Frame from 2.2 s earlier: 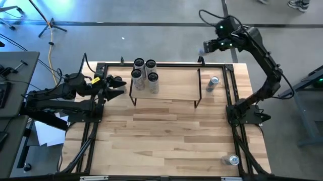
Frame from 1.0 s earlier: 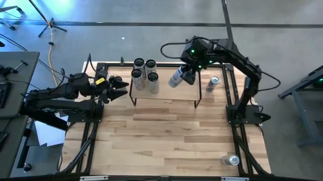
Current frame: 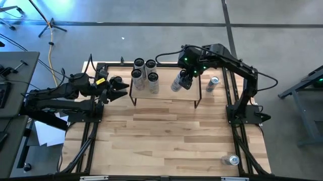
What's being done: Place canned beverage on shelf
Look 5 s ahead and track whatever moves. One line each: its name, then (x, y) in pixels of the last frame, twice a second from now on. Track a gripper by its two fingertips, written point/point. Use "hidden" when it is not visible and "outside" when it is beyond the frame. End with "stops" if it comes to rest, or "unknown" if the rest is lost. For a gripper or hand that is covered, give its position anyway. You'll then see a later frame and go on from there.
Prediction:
silver can with black top: (179, 80) (180, 79) (177, 83) (176, 86) (177, 86) stops
robot's right gripper: (181, 80)/(185, 73) (182, 79)/(186, 72) (178, 83)/(183, 77) (177, 84)/(182, 77) (177, 85)/(182, 77) (177, 85)/(182, 77) (179, 83)/(184, 75) (180, 83)/(184, 75) (184, 77)/(189, 69) (186, 80)/(191, 72) (193, 94)/(200, 86)

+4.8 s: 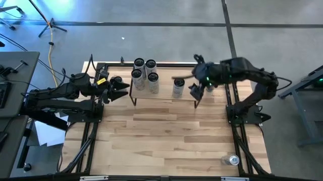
silver can with black top: (178, 88) (178, 88) (178, 88) (178, 88) (178, 88) (178, 88) (178, 88) (178, 86) (176, 83) (174, 76) (169, 73)
robot's right gripper: (189, 87)/(195, 78) (188, 95)/(194, 90) (183, 105)/(185, 101) (181, 106)/(185, 100) (178, 100)/(185, 94) (179, 95)/(186, 89) (175, 92)/(182, 85) (175, 91)/(181, 84) (174, 87)/(180, 81) (172, 80)/(178, 73) (167, 76)/(171, 70)

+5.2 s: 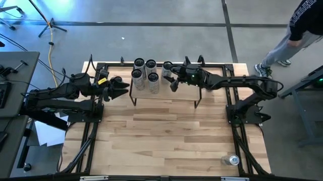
robot's left gripper: (130, 86)/(128, 90) (130, 85)/(128, 90) (130, 85)/(128, 90) (130, 85)/(128, 90) (130, 85)/(128, 90) (130, 85)/(128, 90) (130, 87)/(128, 92) (130, 86)/(128, 92) (120, 79)/(123, 86) (113, 86)/(120, 93) (113, 80)/(118, 89)
robot's right gripper: (164, 77)/(168, 70) (162, 75)/(166, 69) (162, 75)/(166, 69) (163, 76)/(167, 69) (163, 78)/(169, 69) (172, 81)/(177, 71) (186, 87)/(192, 79) (192, 88)/(198, 82) (191, 88)/(197, 83) (189, 90)/(195, 84) (187, 91)/(193, 85)

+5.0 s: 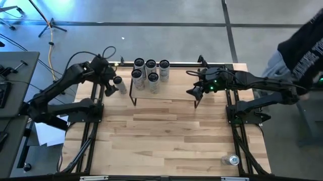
silver can with black top: (120, 85) (120, 85) (120, 85) (120, 84) (113, 84) (121, 88) (139, 97) (156, 105) (169, 86) (168, 83) (166, 83)
robot's left gripper: (113, 80)/(118, 89) (115, 77)/(120, 85) (115, 77)/(120, 85) (116, 78)/(120, 84) (109, 77)/(113, 81) (106, 86)/(109, 89) (115, 97)/(117, 98) (145, 96)/(144, 98) (161, 77)/(164, 81) (162, 78)/(167, 82) (160, 78)/(164, 82)
robot's right gripper: (187, 91)/(193, 85) (184, 96)/(190, 89) (184, 96)/(190, 89) (184, 96)/(190, 89) (184, 95)/(190, 89) (184, 95)/(190, 89) (185, 94)/(191, 87) (192, 90)/(198, 83) stops

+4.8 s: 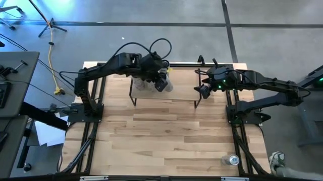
robot's right gripper: (194, 88)/(201, 82) (182, 88)/(188, 81) stops

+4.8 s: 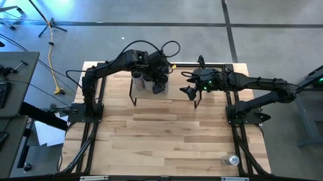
robot's left gripper: (161, 77)/(163, 85) (162, 78)/(165, 86) (161, 77)/(165, 88) (161, 73)/(164, 84) (153, 66)/(156, 80) (143, 56)/(147, 71) (135, 60)/(139, 72) (134, 60)/(138, 72) (134, 60)/(138, 72) (134, 60)/(138, 72) (133, 63)/(136, 76)
robot's right gripper: (180, 89)/(186, 81) (180, 89)/(186, 81) (180, 88)/(186, 81) (179, 88)/(186, 81) (172, 90)/(177, 82) (165, 94)/(175, 86) (162, 91)/(172, 84) (161, 89)/(171, 82) (159, 88)/(169, 82) (161, 84)/(168, 81) (159, 90)/(165, 84)

